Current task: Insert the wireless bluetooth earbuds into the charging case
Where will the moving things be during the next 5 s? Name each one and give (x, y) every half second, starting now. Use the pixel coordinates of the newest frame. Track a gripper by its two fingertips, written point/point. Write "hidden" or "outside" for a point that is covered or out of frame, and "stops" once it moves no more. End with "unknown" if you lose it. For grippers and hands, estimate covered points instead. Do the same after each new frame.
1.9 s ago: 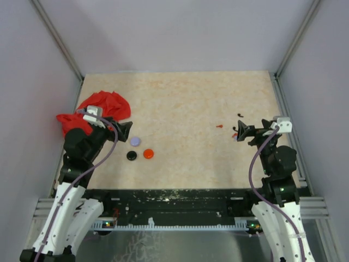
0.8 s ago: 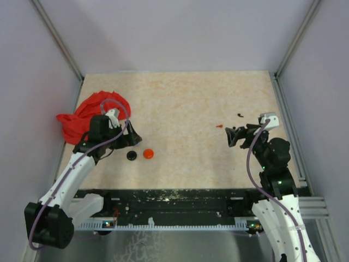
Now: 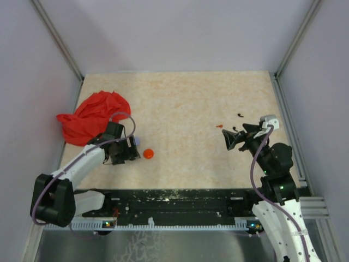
black round charging case: (131, 156) (131, 156) (131, 156) (134, 156) hidden hidden (187, 141) (190, 142) (192, 143) (190, 141) (186, 136)
robot's left gripper: (125, 162)/(140, 157) (126, 158)/(140, 156) (127, 158)/(137, 157) (130, 158)/(139, 157) (145, 144)/(154, 146) (169, 141)/(177, 147) (176, 139)/(183, 148) (180, 140)/(186, 149) (182, 143)/(188, 152) (175, 139)/(185, 153) (168, 135)/(174, 145)
robot's right gripper: (223, 129)/(243, 123) (223, 130)/(243, 124) (223, 130)/(242, 124) (222, 130)/(241, 123) (209, 136)/(224, 129) (197, 137)/(208, 135) (186, 140)/(194, 138) (183, 142)/(189, 140) (184, 143)/(186, 142) (187, 141)/(188, 141) (187, 132)/(188, 131)

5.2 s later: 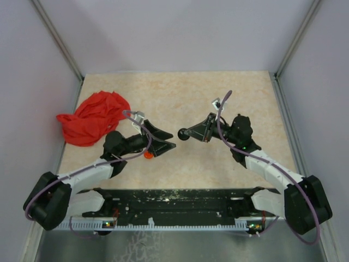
black round charging case: (183, 134) (180, 138) (179, 142) (180, 142) (181, 138) (182, 135) (183, 135) (182, 136) (182, 135) (184, 131) (182, 133)
robot's left gripper: (173, 135)/(175, 144) (176, 138)/(177, 144) (178, 140)/(178, 144) (179, 141)/(180, 143) (179, 134)/(181, 138) (180, 134)/(182, 138) (182, 136)/(184, 139) (182, 136)/(184, 139) (178, 136)/(184, 146) (170, 135)/(180, 152) (169, 132)/(176, 147)
robot's right gripper: (185, 131)/(186, 130) (182, 134)/(182, 133) (179, 139)/(180, 137) (179, 141)/(181, 136) (183, 134)/(191, 130) (182, 130)/(190, 132) (181, 128)/(187, 132) (182, 133)/(185, 135) (183, 134)/(185, 135) (185, 127)/(187, 128) (183, 130)/(185, 129)

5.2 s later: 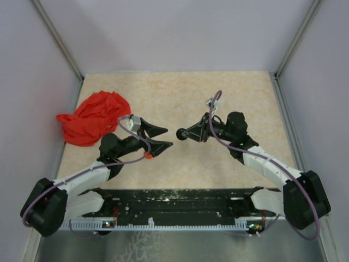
black round charging case: (182, 134) (177, 137) (175, 141) (173, 143) (173, 145) (173, 146) (169, 140) (160, 129) (155, 123) stops
robot's left gripper: (168, 131)/(173, 143) (170, 136)/(172, 143) (172, 139)/(172, 143) (172, 143)/(172, 143) (171, 145)/(171, 146) (170, 146)/(170, 148) (167, 138)/(167, 139) (157, 129)/(159, 131) (152, 123)/(154, 124) stops
robot's right gripper: (183, 132)/(184, 131) (178, 135)/(179, 133) (175, 141)/(175, 139) (174, 142)/(175, 139) (175, 144)/(175, 141) (180, 140)/(181, 136) (187, 125)/(191, 120) (210, 116)/(217, 115) (227, 116)/(234, 116) (232, 127)/(238, 127) (233, 128)/(237, 128)

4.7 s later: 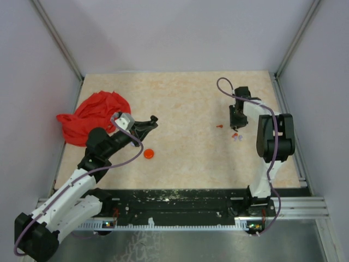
black round charging case: (153, 121) (154, 122) (156, 125) (158, 128) (161, 132) (161, 133) (156, 131) (155, 133) stops
black earbud: (235, 129) (235, 129) (234, 129) hidden hidden hidden (171, 122) (164, 130) (161, 132) (157, 133) hidden
robot's left gripper: (151, 123)/(152, 125) (152, 124)/(153, 125) (154, 127)/(155, 129) (157, 132)/(158, 134) (158, 134)/(159, 136) (157, 134)/(158, 136) (153, 133)/(154, 135) (151, 135)/(152, 138) stops
robot's right gripper: (233, 128)/(237, 128) (233, 128)/(236, 128) (232, 127)/(234, 127) (214, 122)/(216, 121) (197, 112)/(199, 111) (181, 112)/(182, 111) (169, 118)/(169, 117) (164, 127)/(164, 125) (159, 131)/(159, 130) stops

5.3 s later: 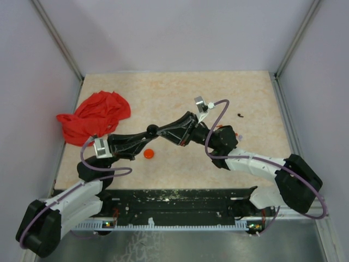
black round charging case: (153, 132) (152, 131) (152, 130) (152, 132) (154, 134) (159, 138) (161, 140) (162, 141) (163, 142) (163, 143) (167, 142)
robot's left gripper: (149, 134)/(150, 136) (149, 133)/(150, 135) (149, 133)/(150, 135) (148, 134)/(149, 136) (151, 137)/(152, 139) (156, 141)/(156, 143) (159, 142)/(159, 144) (159, 143)/(160, 145) (160, 144)/(160, 146) (159, 143)/(160, 147) (159, 134)/(162, 145)
robot's right gripper: (157, 131)/(157, 129) (156, 130)/(156, 128) (155, 130)/(156, 128) (159, 132)/(162, 128) (166, 134)/(170, 127) (168, 137)/(171, 128) (166, 138)/(167, 128) (164, 140)/(164, 134) (164, 139)/(164, 138) (164, 138)/(164, 137) (170, 137)/(170, 135)

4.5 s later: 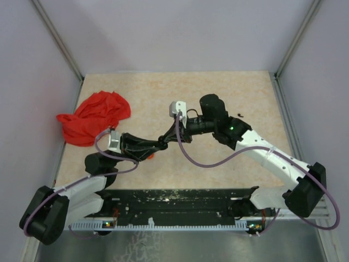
black round charging case: (162, 143) (167, 142) (168, 142) (168, 142) (168, 143) (165, 142) (159, 136) (155, 131) stops
robot's left gripper: (159, 143)/(160, 147) (159, 134)/(162, 145) (163, 137)/(166, 147) (165, 142)/(166, 150) (166, 145)/(166, 148) (163, 146)/(163, 148) (156, 139)/(157, 141) (152, 134)/(153, 136) stops
robot's right gripper: (164, 138)/(164, 137) (170, 137)/(170, 135) (170, 136)/(171, 134) (170, 137)/(170, 136) (169, 138)/(170, 137) (168, 143)/(169, 134) (184, 124)/(189, 115) (221, 112)/(230, 110) (234, 113)/(240, 113) (236, 113)/(241, 113) (236, 115)/(239, 115)

